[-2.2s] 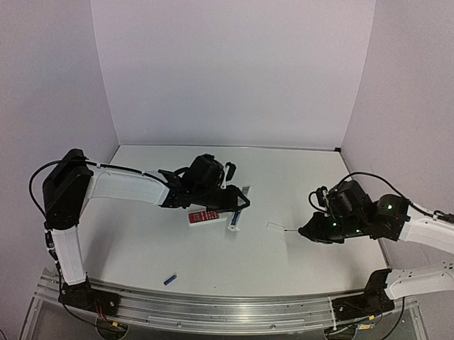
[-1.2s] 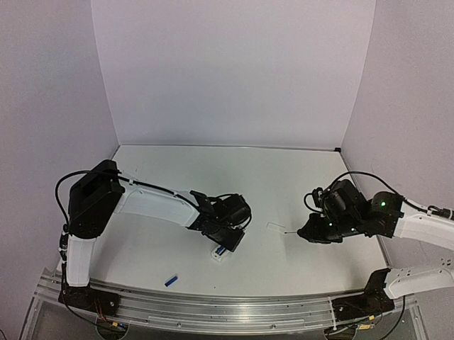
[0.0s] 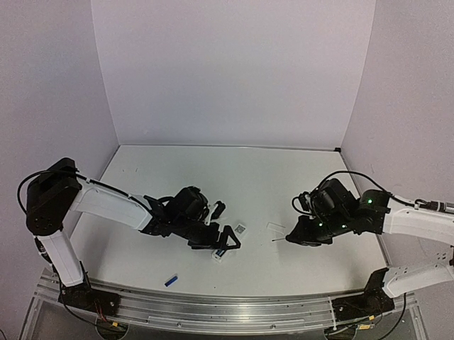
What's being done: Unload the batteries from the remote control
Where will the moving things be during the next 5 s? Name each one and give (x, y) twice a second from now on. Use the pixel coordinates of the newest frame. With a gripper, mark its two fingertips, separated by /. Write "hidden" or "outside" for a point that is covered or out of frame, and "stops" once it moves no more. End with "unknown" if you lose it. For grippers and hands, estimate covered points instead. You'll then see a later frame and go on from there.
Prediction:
black and yellow screwdriver: (295, 237) (284, 235) (267, 238) (259, 242) (257, 244) stops
robot's left gripper: (217, 246)/(239, 245) (223, 253)/(243, 251) (213, 247)/(235, 242) (213, 230)/(227, 226) (213, 237)/(226, 233) (216, 236)/(228, 233) (218, 237)/(228, 234) (220, 238)/(229, 236) stops
robot's right gripper: (290, 239)/(293, 239) (280, 236)/(283, 237) (262, 238)/(265, 239) (255, 243)/(258, 243) (253, 244)/(256, 244) (251, 244)/(254, 244) stops

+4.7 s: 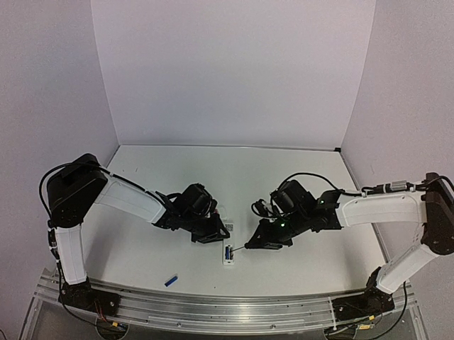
blue battery: (227, 253) (227, 253) (225, 252) (221, 251) (233, 260) (236, 261) (236, 261) (236, 261) (236, 261) (236, 261) (248, 261)
black and yellow screwdriver: (255, 245) (255, 246) (253, 247) (251, 249) (251, 250) (256, 236) (300, 223) (325, 241) (318, 249) (303, 253) (303, 253)
robot's left gripper: (222, 239)/(228, 237) (223, 239)/(228, 237) (223, 238)/(228, 237) (225, 238)/(228, 237) (225, 238)/(227, 237) (225, 236)/(227, 235) (220, 239)/(235, 235) (217, 231)/(244, 232) (221, 232)/(247, 238) (222, 230)/(238, 234) (222, 228)/(233, 228)
robot's right gripper: (249, 246)/(252, 246) (250, 247)/(253, 247) (248, 247)/(251, 248) (247, 250)/(250, 250) (246, 250)/(248, 251) (253, 236)/(255, 236) (296, 223)/(299, 224) (320, 239)/(323, 240) (316, 250)/(325, 253) (305, 243)/(326, 249) (286, 239)/(307, 232)

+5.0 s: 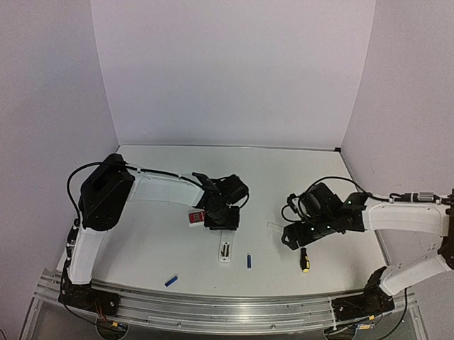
white remote control: (227, 240) (219, 234) stops
white battery cover: (276, 227) (276, 227) (276, 227) (276, 228) (275, 230) (273, 230) (262, 233) (239, 235) (231, 237) stops
robot's left gripper: (222, 227)/(233, 227) (206, 224)/(218, 221) (191, 228)/(217, 222) (189, 218)/(218, 212) (176, 218)/(202, 211) (180, 216)/(205, 209) (183, 220)/(207, 212) (187, 222)/(207, 215) (189, 220)/(206, 213) stops
robot's right gripper: (284, 239)/(304, 231) (278, 234)/(289, 221) (278, 232)/(285, 221) (278, 233)/(282, 224) (277, 233)/(279, 229) (279, 235)/(281, 231) (266, 236)/(268, 232) (240, 236)/(243, 233) (233, 240)/(237, 237) stops

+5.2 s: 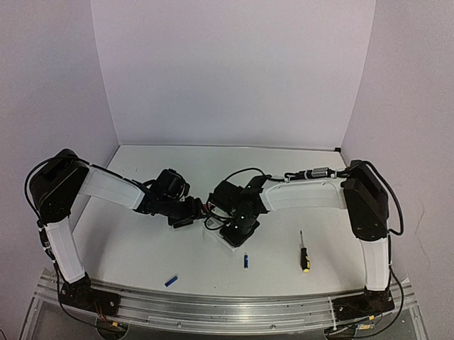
white battery cover: (228, 239) (229, 240) (228, 240) (228, 240) (229, 240) (230, 240) (231, 241) (233, 237) (235, 233) stops
robot's left gripper: (192, 221)/(208, 215) (192, 221)/(208, 215) (192, 221)/(208, 214) (192, 221)/(208, 214) (192, 221)/(208, 214) (192, 221)/(210, 214) (193, 221)/(210, 214) (189, 224)/(207, 217) (183, 230)/(201, 223) (184, 229)/(200, 223) (191, 227)/(205, 224)
robot's right gripper: (232, 243)/(236, 239) (233, 245)/(237, 241) (232, 245)/(238, 240) (230, 245)/(237, 239) (227, 243)/(237, 235) (223, 245)/(240, 229) (229, 250)/(245, 232) (233, 246)/(249, 229) (239, 242)/(255, 225) (242, 234)/(262, 222) (243, 225)/(258, 228)

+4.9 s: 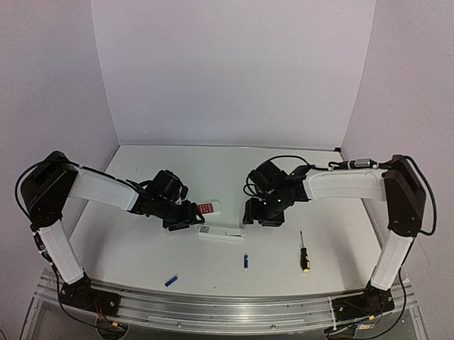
robot's left gripper: (189, 225)/(203, 221) (193, 227)/(207, 224) (193, 227)/(207, 224) (193, 227)/(207, 223) (194, 227)/(207, 224) (195, 228)/(207, 225) (197, 230)/(209, 228) stops
robot's right gripper: (244, 222)/(261, 224) (240, 228)/(253, 232) (237, 230)/(248, 234) (237, 229)/(245, 233) (238, 231)/(245, 234) (238, 233)/(246, 236) (237, 233)/(244, 235) (235, 233)/(243, 235) stops

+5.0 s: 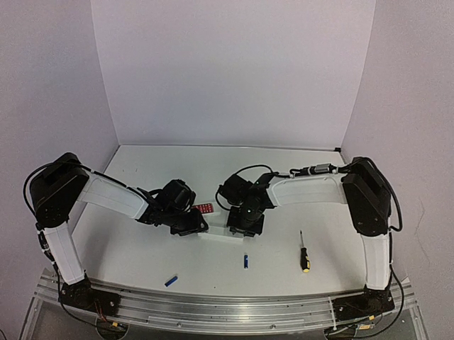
white remote control: (221, 234) (221, 234) (221, 234) (223, 233) (223, 233) (223, 233) (222, 233) (218, 220) (209, 183) (201, 177) (200, 171)
white battery cover: (235, 233) (235, 233) (234, 236) (236, 234) (236, 234) (236, 234) (236, 236) (231, 227) (221, 198) (214, 195) (212, 189)
robot's left gripper: (199, 231)/(207, 229) (198, 231)/(206, 229) (200, 227)/(208, 226) (200, 228)/(212, 226) (177, 216)/(204, 212) (129, 205)/(154, 194) (121, 211)/(146, 199) (131, 200)/(156, 192) (182, 176)/(196, 171) (195, 176)/(205, 171) (199, 161)/(201, 158)
robot's right gripper: (234, 236)/(242, 238) (233, 234)/(243, 237) (230, 232)/(248, 236) (234, 240)/(249, 229) (233, 239)/(241, 221) (231, 241)/(238, 225) (231, 240)/(234, 232) (226, 227)/(231, 222) (214, 190)/(217, 191) (206, 189)/(208, 191) (204, 185)/(205, 187)

